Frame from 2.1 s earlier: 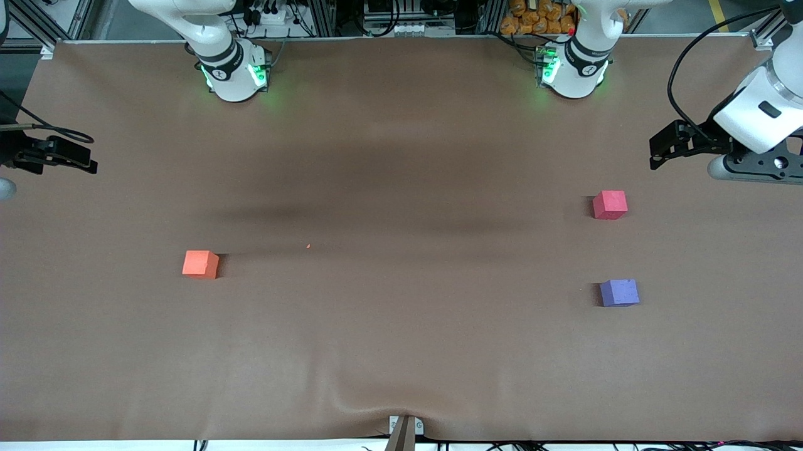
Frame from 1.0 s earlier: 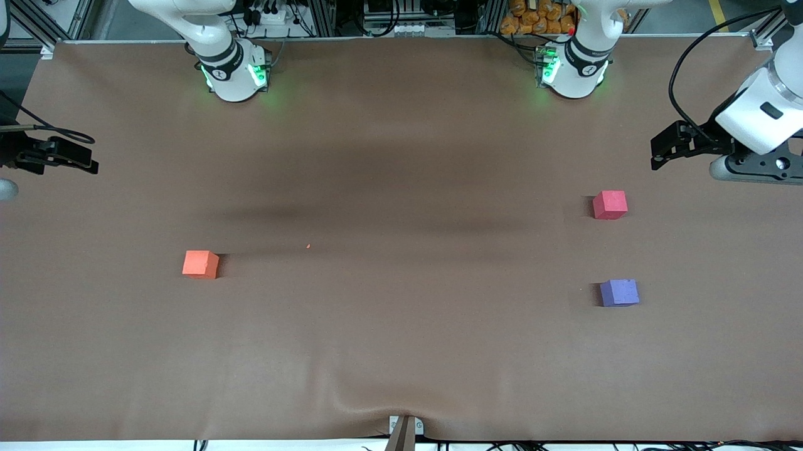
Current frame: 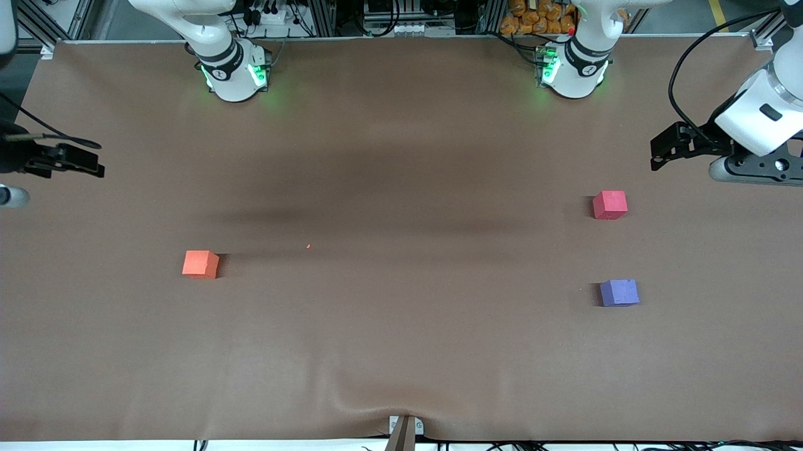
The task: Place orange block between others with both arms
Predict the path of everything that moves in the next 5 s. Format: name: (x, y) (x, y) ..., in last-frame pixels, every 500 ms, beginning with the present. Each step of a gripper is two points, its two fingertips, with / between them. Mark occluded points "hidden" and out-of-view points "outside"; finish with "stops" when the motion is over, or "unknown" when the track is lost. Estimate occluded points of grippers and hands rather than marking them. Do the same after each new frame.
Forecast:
orange block: (201, 264) (201, 264) (201, 264) (201, 264) (201, 264) (201, 264) (201, 265) (203, 267) (205, 270) (246, 268) (312, 264)
robot's right gripper: (53, 173)/(102, 173) (83, 199)/(128, 197) (120, 234)/(160, 233) (149, 257)/(185, 255) (168, 265)/(201, 265) (173, 267)/(206, 267) (179, 267)/(212, 266) (183, 265)/(213, 265) (189, 266)/(210, 266) (225, 277)/(244, 275) (299, 269)/(318, 265)

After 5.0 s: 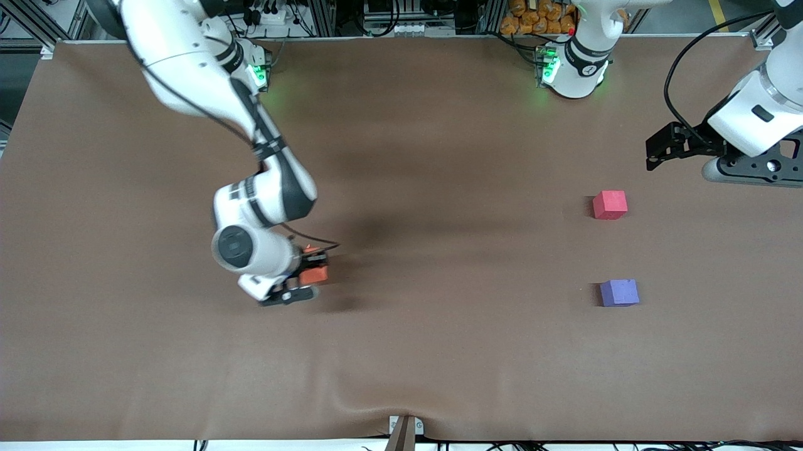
orange block: (312, 264) (383, 232) (404, 217) stops
robot's left gripper: (650, 167)/(704, 171) (641, 165)/(695, 170) (644, 165)/(698, 170) (644, 165)/(698, 170) (644, 165)/(698, 170) (644, 165)/(698, 170) (642, 165)/(696, 170) (618, 172)/(669, 179) (528, 190)/(570, 205) (452, 213)/(488, 226) (406, 200)/(439, 210)
robot's right gripper: (300, 269)/(319, 265) (376, 227)/(395, 227) (399, 214)/(417, 215) (395, 214)/(420, 215) (385, 227)/(418, 230) (318, 215)/(357, 217) (230, 179)/(274, 185) (122, 171)/(169, 174) (52, 175)/(100, 174) (38, 175)/(88, 174) (48, 176)/(98, 173)

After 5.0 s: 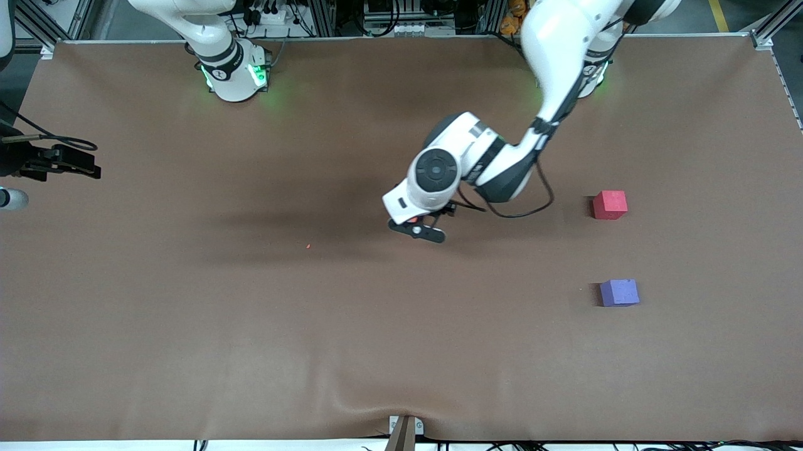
orange block: (406, 218) (406, 218) (406, 218) (407, 219) (411, 219) (465, 244) (536, 249) (601, 243) (614, 242) (612, 251) (611, 255)
robot's left gripper: (405, 200)/(439, 210) (390, 196)/(422, 202) (395, 211)/(428, 214) (390, 214)/(421, 217) (402, 225)/(421, 228) (451, 246)/(470, 240) (538, 263)/(555, 250) (603, 257)/(613, 240) (619, 254)/(621, 234) (619, 261)/(619, 242) (617, 266)/(617, 248)

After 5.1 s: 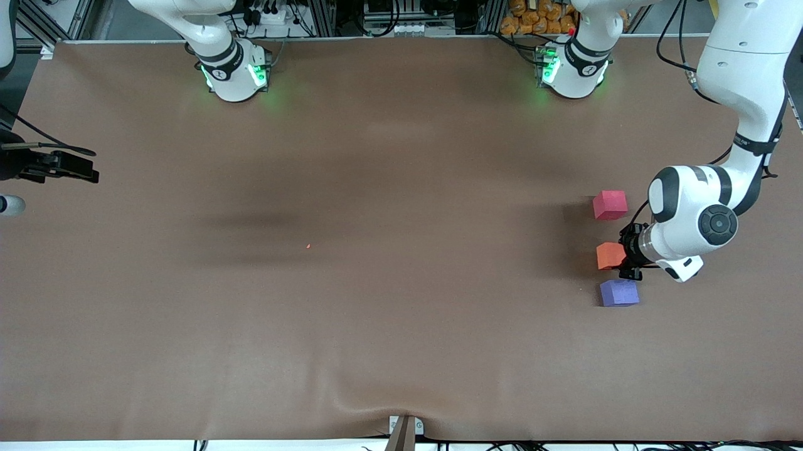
robot's left gripper: (617, 267)/(616, 248) (615, 269)/(614, 251) (621, 277)/(617, 245) (629, 263)/(626, 229) (631, 255)/(633, 219) (648, 254)/(661, 219) (655, 240)/(678, 207) (663, 207)/(702, 186) (677, 160)/(729, 154) (679, 137)/(735, 139) (686, 134)/(742, 136)

